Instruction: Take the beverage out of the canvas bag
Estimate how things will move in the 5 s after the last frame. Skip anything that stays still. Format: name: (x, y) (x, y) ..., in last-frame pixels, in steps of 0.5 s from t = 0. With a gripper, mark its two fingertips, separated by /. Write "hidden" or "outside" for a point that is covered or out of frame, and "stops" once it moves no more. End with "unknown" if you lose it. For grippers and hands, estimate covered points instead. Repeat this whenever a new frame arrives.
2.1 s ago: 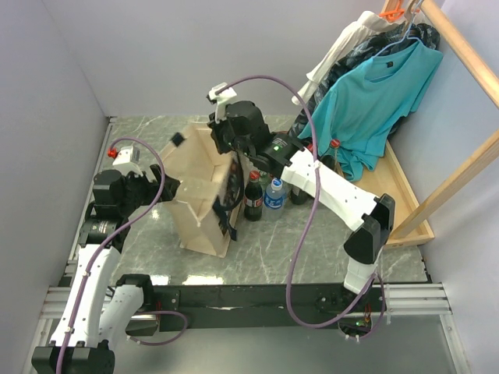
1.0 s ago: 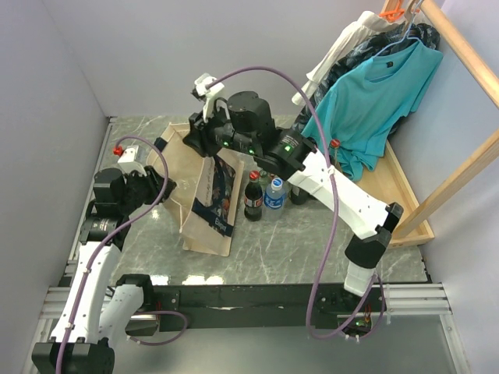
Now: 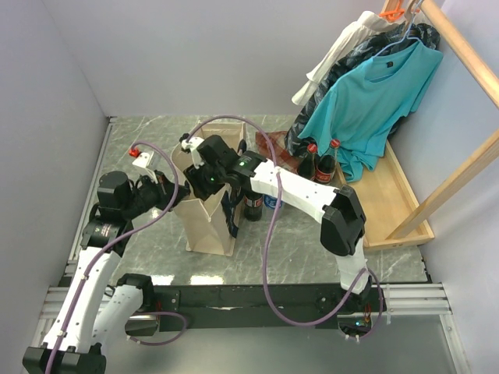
robot's left gripper: (189, 189)/(189, 189) (179, 186)/(190, 188) (167, 186)/(189, 188) (135, 169)/(161, 159) (125, 168)/(150, 152) (131, 178)/(155, 162) (144, 176)/(167, 162) (142, 170)/(166, 156) (141, 167)/(165, 154) (136, 166)/(161, 154) (133, 166)/(158, 154)
robot's right gripper: (196, 195)/(207, 186) (193, 159)/(210, 147) (201, 169)/(217, 158) (196, 165)/(213, 157) (203, 168)/(221, 162) (211, 183)/(228, 177) (206, 186)/(223, 181) (210, 192)/(228, 187) (210, 194)/(230, 189) (208, 196)/(232, 193) (210, 199)/(234, 195)

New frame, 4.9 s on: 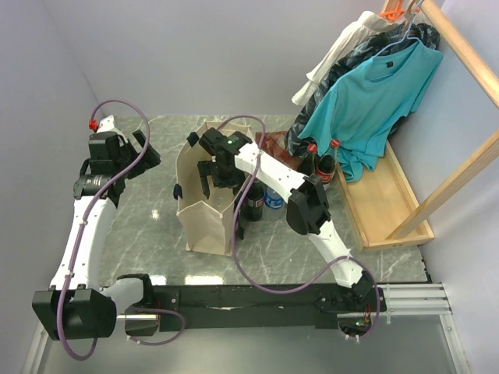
clear plastic water bottle: (222, 196) (222, 196) (222, 196) (222, 195) (217, 191) (211, 180) (206, 161) (198, 154) (196, 151) (196, 148) (190, 155)
robot's left gripper: (133, 166)/(158, 154) (133, 167)/(158, 155) (131, 168)/(156, 156) (130, 168)/(155, 156) (129, 168)/(154, 155) (129, 167)/(154, 155) (128, 164)/(153, 152) (130, 150)/(156, 143) (141, 164)/(166, 159) (148, 184)/(173, 187) (161, 187)/(182, 192)
robot's right gripper: (210, 198)/(234, 195) (211, 202)/(235, 198) (214, 206)/(233, 202) (215, 206)/(232, 202) (210, 188)/(227, 185) (204, 171)/(221, 169) (201, 154)/(217, 155) (191, 147)/(205, 150) (207, 167)/(222, 167) (190, 142)/(205, 143) (183, 149)/(197, 150)

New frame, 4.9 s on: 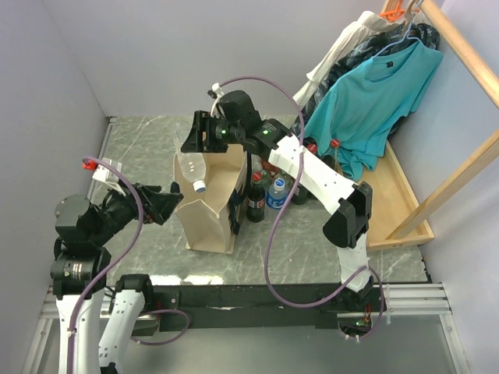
clear plastic water bottle: (190, 156) (189, 153) (189, 147) (189, 145) (189, 146) (194, 149) (193, 146) (192, 146) (190, 146) (192, 157) (200, 146)
robot's left gripper: (160, 187)/(181, 193) (167, 182)/(184, 178) (182, 185)/(198, 181) (186, 182)/(203, 177) (180, 172)/(198, 166) (186, 158)/(204, 152) (199, 154)/(213, 150) (199, 157)/(212, 153) (197, 157)/(210, 154) (196, 167)/(209, 163) (201, 160)/(215, 153)
robot's right gripper: (183, 149)/(197, 150) (182, 149)/(196, 149) (181, 141)/(196, 141) (181, 139)/(196, 139) (180, 137)/(195, 137) (187, 142)/(201, 142) (186, 140)/(200, 140) (186, 141)/(200, 140) (186, 140)/(200, 139) (190, 120)/(210, 119) (211, 156)/(232, 147)

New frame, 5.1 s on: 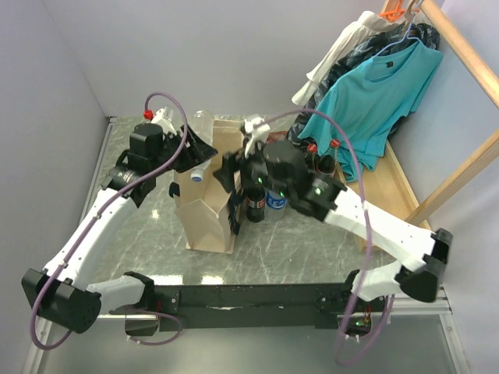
clear plastic water bottle: (201, 144) (210, 144) (216, 151) (219, 159) (222, 156) (217, 154) (215, 158) (212, 166) hidden hidden hidden
robot's left gripper: (202, 157)/(216, 150) (212, 162)/(225, 153) (218, 166)/(229, 154) (221, 176)/(231, 162) (228, 173)/(234, 156) (223, 169)/(229, 152) (221, 176)/(226, 158) (218, 174)/(222, 154) stops
robot's right gripper: (215, 170)/(236, 158) (215, 184)/(235, 166) (209, 203)/(225, 184) (203, 192)/(220, 174) (198, 196)/(213, 179) (197, 191)/(209, 180) (200, 180)/(219, 165) (195, 170)/(214, 156) (184, 159)/(204, 145) (194, 171)/(213, 157) (199, 178)/(217, 166)

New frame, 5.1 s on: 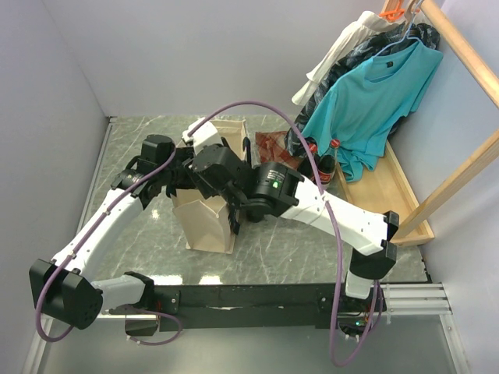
robot's left gripper: (220, 174)/(218, 153) (219, 174)/(216, 153) (219, 172)/(216, 151) (218, 172)/(216, 150) (217, 172)/(215, 150) (217, 171)/(214, 150) (217, 171)/(213, 149) (217, 170)/(214, 149) (216, 169)/(213, 147) (219, 172)/(217, 145) (216, 169)/(216, 141)
robot's right gripper: (202, 176)/(219, 164) (202, 173)/(219, 162) (199, 174)/(215, 164) (201, 169)/(213, 161) (200, 169)/(212, 161) (202, 167)/(211, 160) (201, 167)/(210, 159) (202, 166)/(210, 159) (202, 167)/(211, 159) (204, 165)/(213, 158) (205, 160)/(214, 153)

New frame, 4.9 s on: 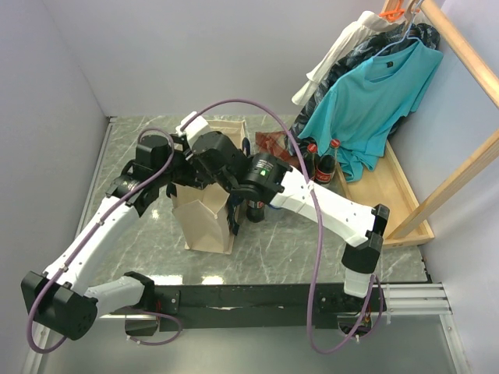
clear plastic water bottle: hidden hidden hidden hidden hidden hidden (224, 153) (236, 144) (265, 146) (289, 160) (311, 181)
robot's left gripper: (217, 170)/(217, 143) (210, 160)/(215, 135) (208, 161)/(215, 135) (205, 161)/(211, 136) (197, 161)/(202, 136) (185, 158)/(194, 134) (175, 161)/(192, 141) (171, 160)/(192, 145) (168, 159)/(191, 147) (166, 159)/(190, 147) (163, 160)/(187, 149)
robot's right gripper: (205, 163)/(213, 155) (205, 152)/(214, 145) (206, 152)/(215, 145) (205, 152)/(214, 145) (213, 147)/(222, 140) (213, 144)/(222, 137) (211, 132)/(222, 126) (222, 123)/(233, 117) (252, 117)/(265, 111) (300, 132)/(313, 129) (310, 160)/(322, 158)

